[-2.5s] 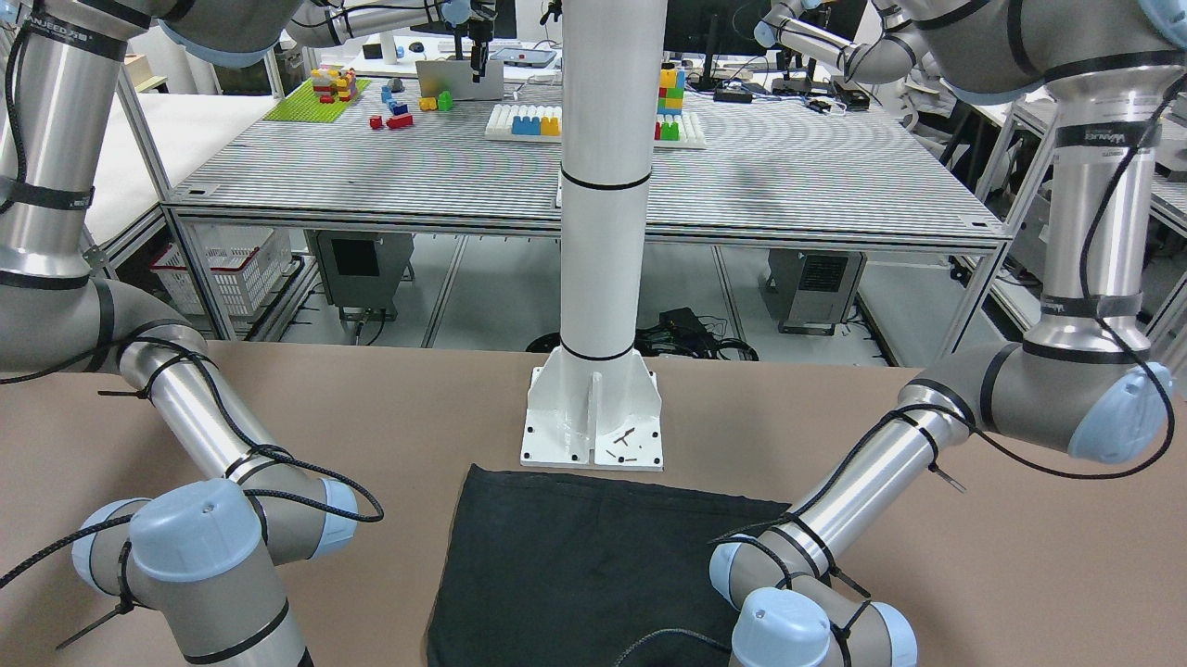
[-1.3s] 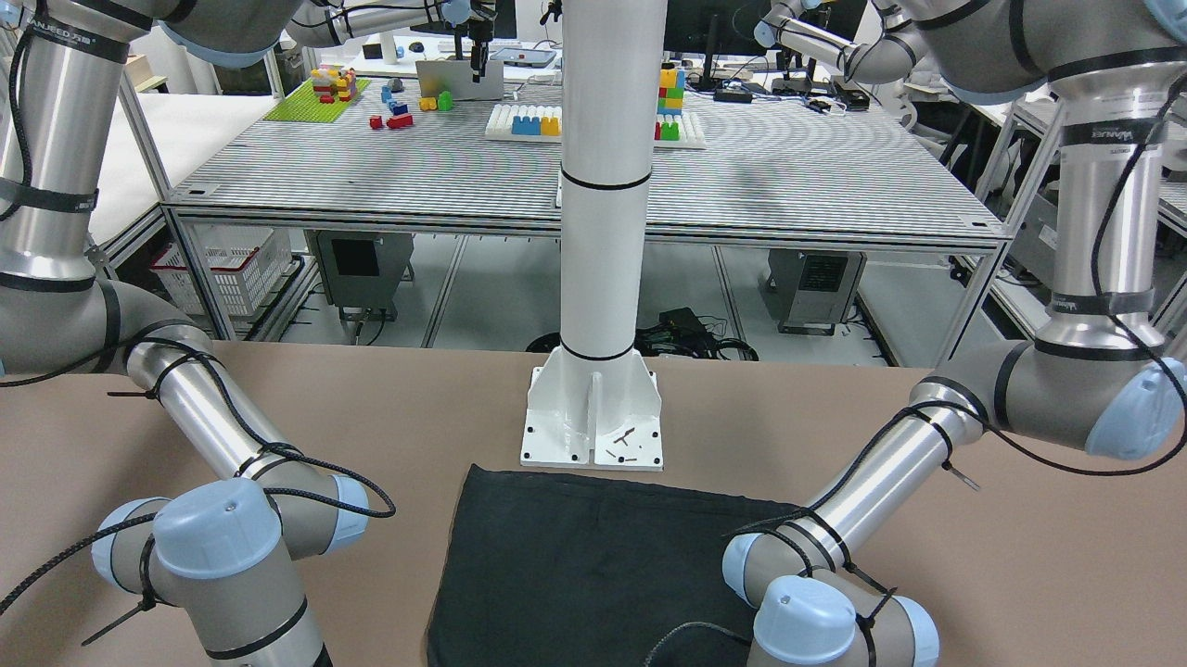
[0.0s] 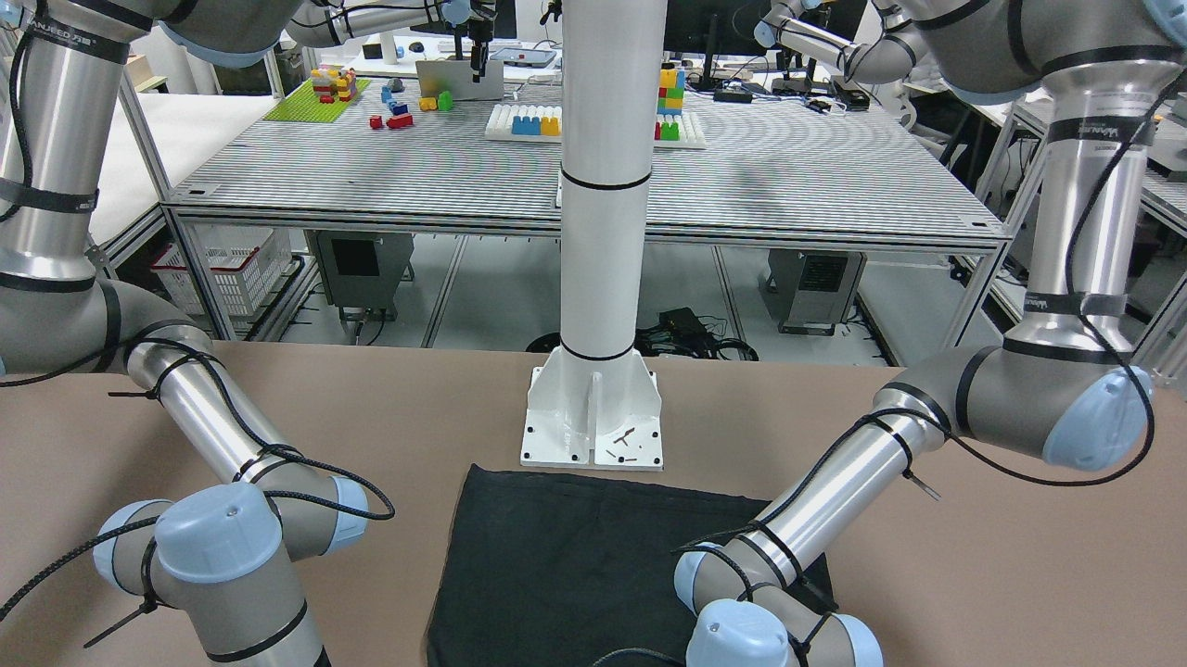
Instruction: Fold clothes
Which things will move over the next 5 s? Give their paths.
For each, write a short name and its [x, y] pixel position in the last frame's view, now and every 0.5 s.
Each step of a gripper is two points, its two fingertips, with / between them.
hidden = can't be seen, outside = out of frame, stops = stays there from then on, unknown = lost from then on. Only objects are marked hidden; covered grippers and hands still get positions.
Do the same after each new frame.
left gripper: outside outside outside outside outside [384, 563]/[323, 572] [413, 509]/[363, 520] [453, 480]/[406, 491] [490, 461]/[447, 472] [494, 470]/[461, 479] [493, 472]/[472, 480]
right gripper: outside outside outside outside outside [835, 660]/[892, 665] [845, 624]/[900, 634] [851, 609]/[905, 620] [855, 600]/[909, 612] stops

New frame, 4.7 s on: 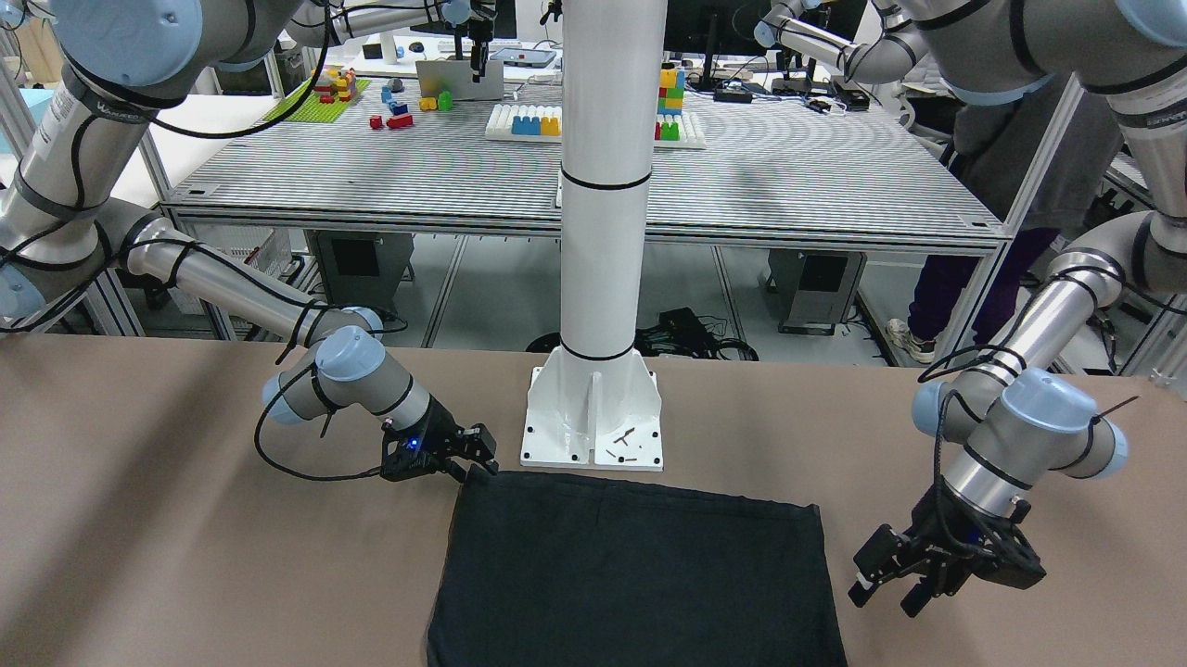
left gripper: [495, 472]/[466, 482] [493, 472]/[474, 479] [490, 472]/[483, 477] stops
right gripper: [853, 602]/[909, 613] [847, 590]/[901, 604] [841, 578]/[893, 594] [819, 550]/[866, 566] [793, 519]/[836, 535] [787, 516]/[830, 531] [785, 513]/[828, 528] [786, 509]/[829, 525] [788, 508]/[821, 521] [792, 509]/[807, 515] [794, 510]/[799, 511]

